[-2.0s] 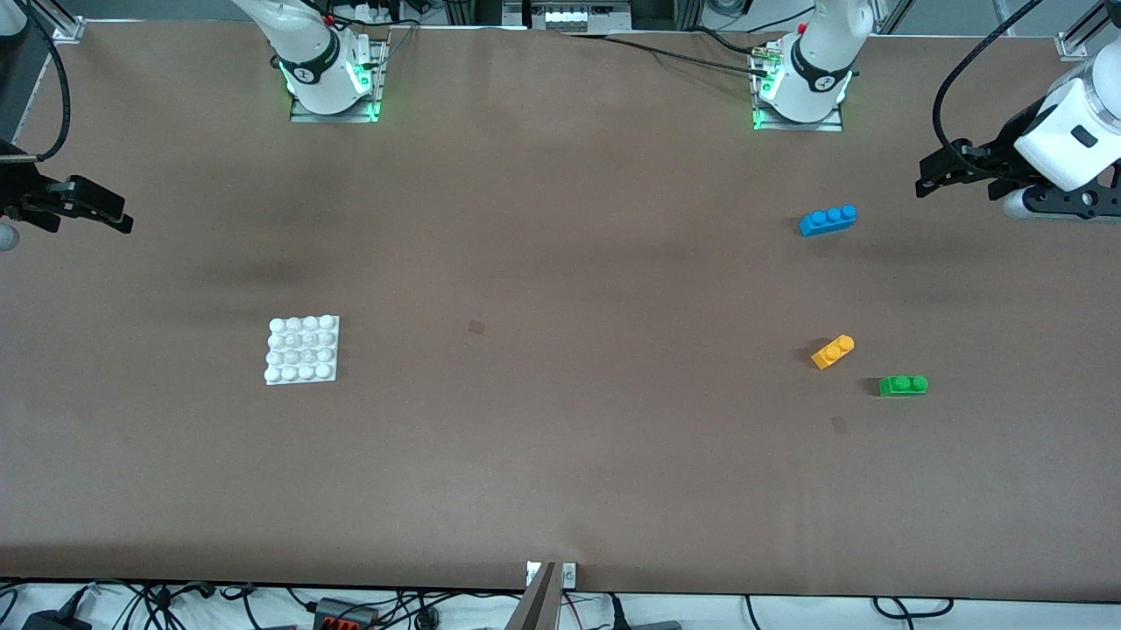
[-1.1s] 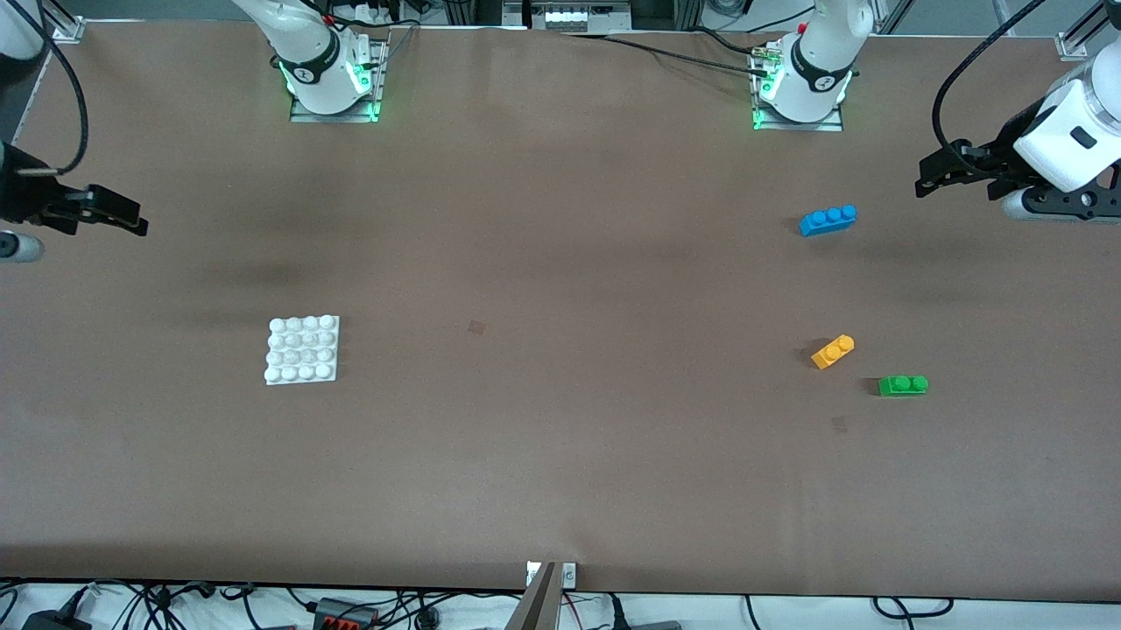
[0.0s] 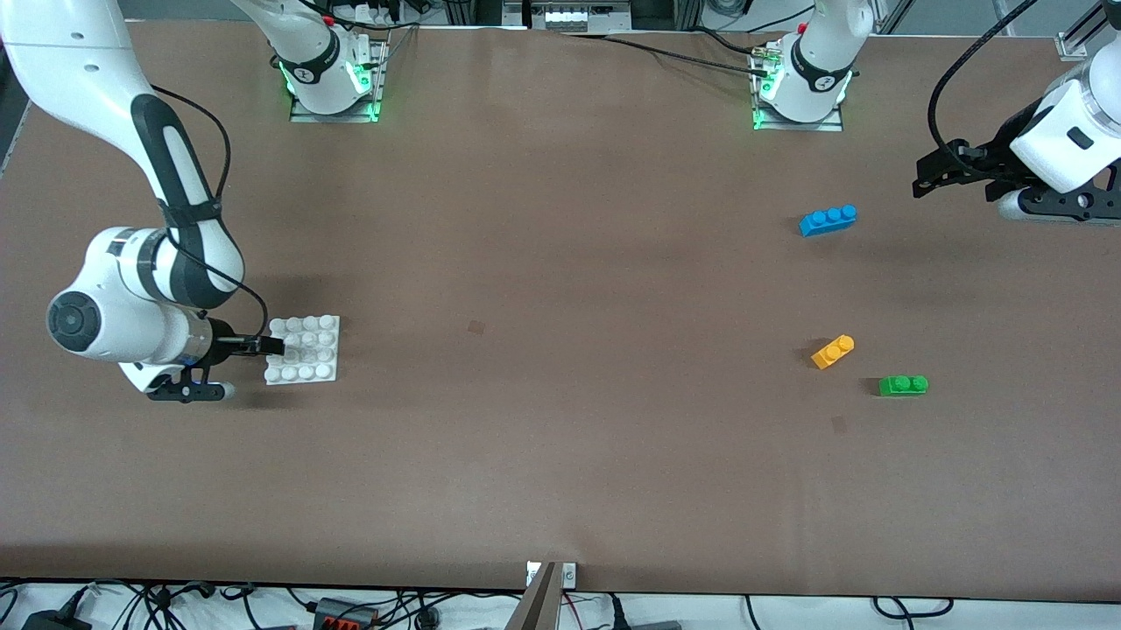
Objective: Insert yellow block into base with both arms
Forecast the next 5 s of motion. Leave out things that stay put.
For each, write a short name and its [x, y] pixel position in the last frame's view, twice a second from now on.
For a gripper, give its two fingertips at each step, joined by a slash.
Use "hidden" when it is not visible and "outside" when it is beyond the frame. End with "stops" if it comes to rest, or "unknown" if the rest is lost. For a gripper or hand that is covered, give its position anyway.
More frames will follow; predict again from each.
white studded base: [303, 350] [303, 350] [303, 350] [303, 350] [310, 349] [358, 345] [429, 337] [500, 328] [552, 322] [569, 320] [580, 320]
robot's left gripper: [916, 192]/[983, 196] [915, 191]/[982, 195] [914, 187]/[981, 191] [914, 187]/[981, 190] [914, 186]/[981, 190] [914, 186]/[980, 190] [914, 184]/[980, 188] [915, 184]/[981, 187] [915, 184]/[981, 187] [919, 187]/[985, 189] [904, 227]/[964, 239]
robot's right gripper: [234, 349]/[279, 349] [253, 348]/[296, 349] [264, 348]/[306, 348] [268, 350]/[306, 350] [272, 350]/[309, 350] [319, 347]/[357, 345] [400, 334]/[438, 336] [474, 323]/[511, 330] [524, 317]/[562, 320] [536, 316]/[574, 317] [552, 313]/[591, 310]

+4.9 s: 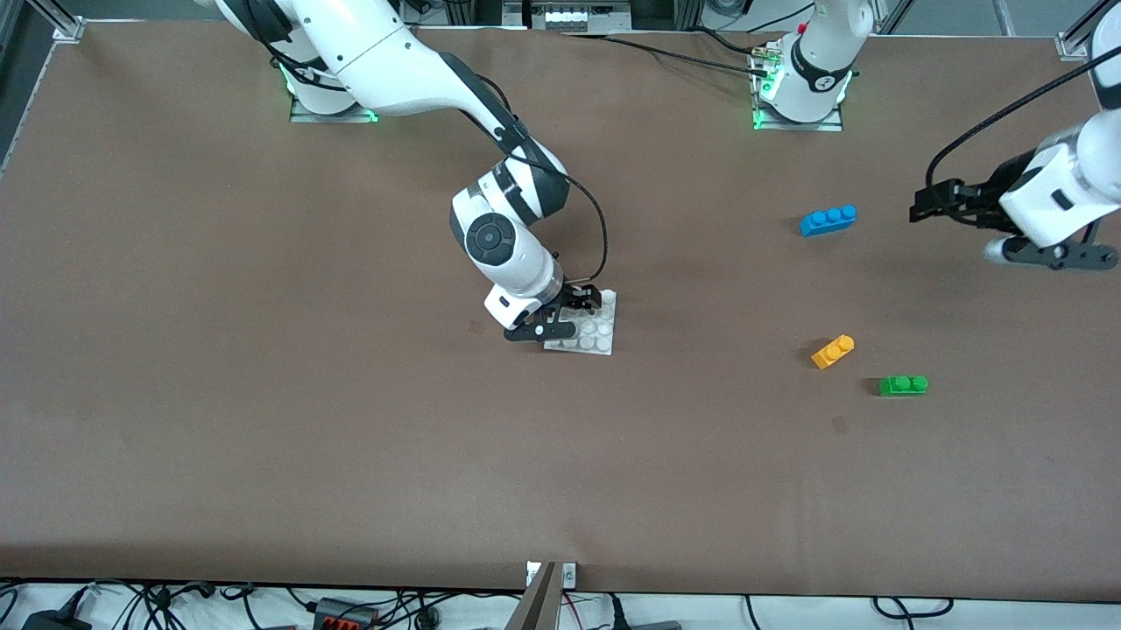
robot's left gripper: [913, 215]/[975, 220] [876, 271]/[921, 304] [839, 298]/[869, 341] [829, 322]/[859, 364] [830, 333]/[856, 374] [826, 332]/[850, 373] [826, 335]/[846, 371] [827, 342]/[840, 365] [828, 344]/[839, 363] [830, 347]/[838, 362] [841, 350]/[849, 366]
robot's right gripper: [551, 313]/[589, 310] [543, 321]/[588, 317] [451, 323]/[502, 326] [310, 289]/[370, 294] [162, 254]/[225, 251] [84, 205]/[151, 200] [85, 216]/[149, 215] [66, 216]/[133, 215] [66, 222]/[133, 220] stops

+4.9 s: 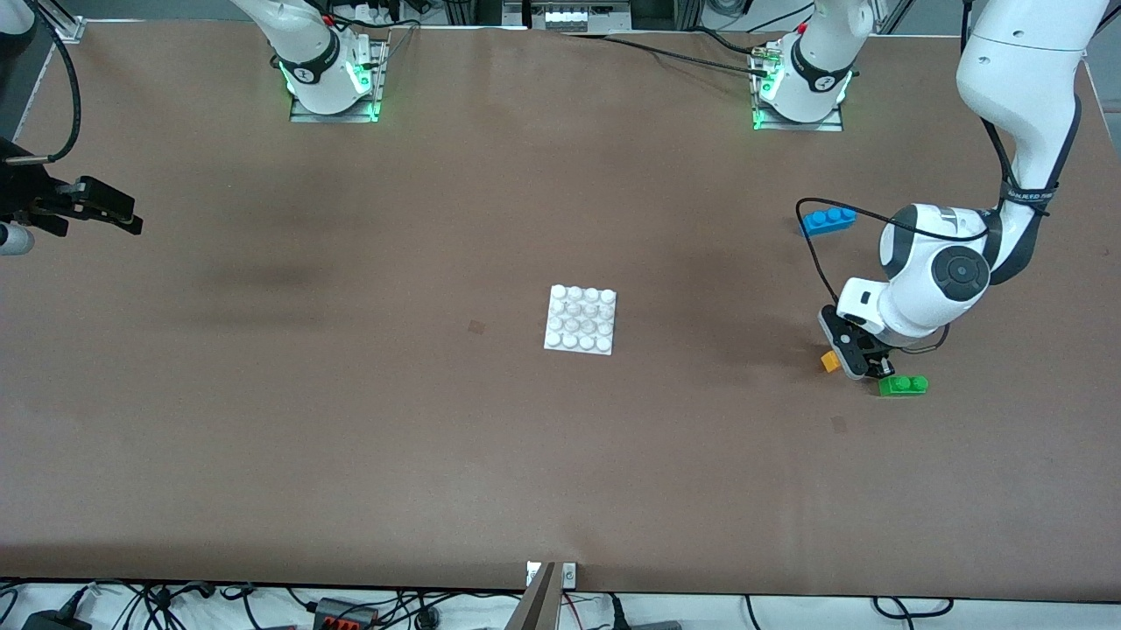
yellow block: [843, 353] [794, 341] [715, 324] [635, 308] [598, 305] [590, 307] [584, 306] stops
robot's left gripper: [840, 350]/[849, 365] [798, 333]/[805, 350] [682, 306]/[686, 324] [603, 286]/[604, 304] [601, 297]/[601, 313] [588, 297]/[588, 313] [581, 295]/[581, 312] stops

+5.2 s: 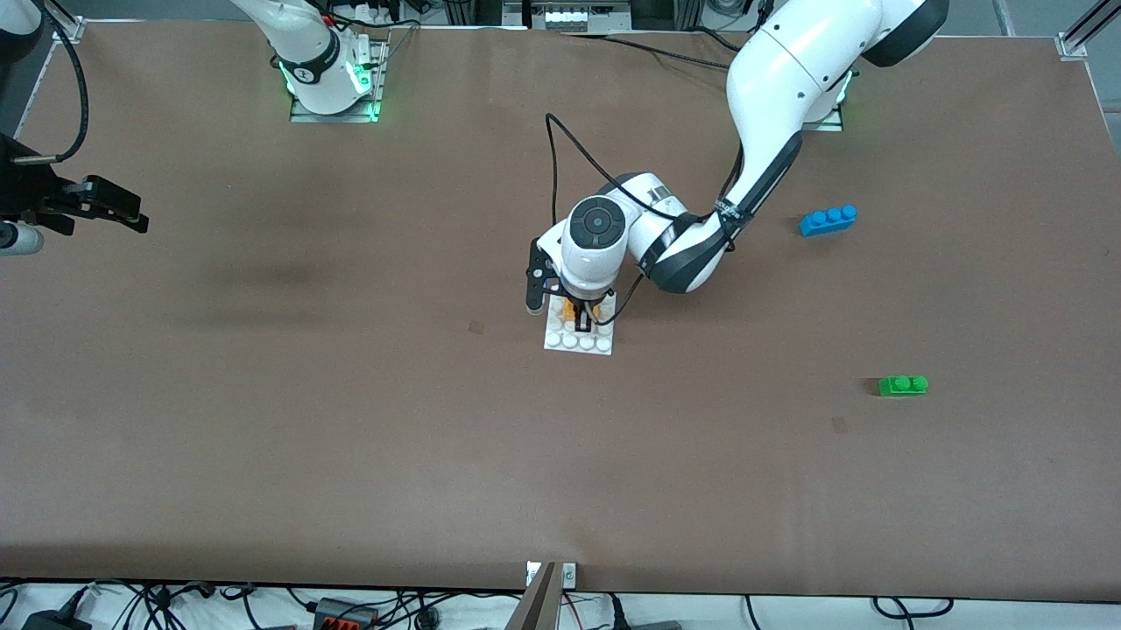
robot's left gripper: [580, 302]/[579, 319] [584, 301]/[583, 317] [583, 298]/[582, 314] [582, 292]/[580, 317] [598, 276]/[597, 322] [659, 293]/[672, 344] [730, 280]/[752, 337] [824, 270]/[869, 323] [877, 233]/[946, 242] [894, 230]/[962, 227] [890, 230]/[960, 226]

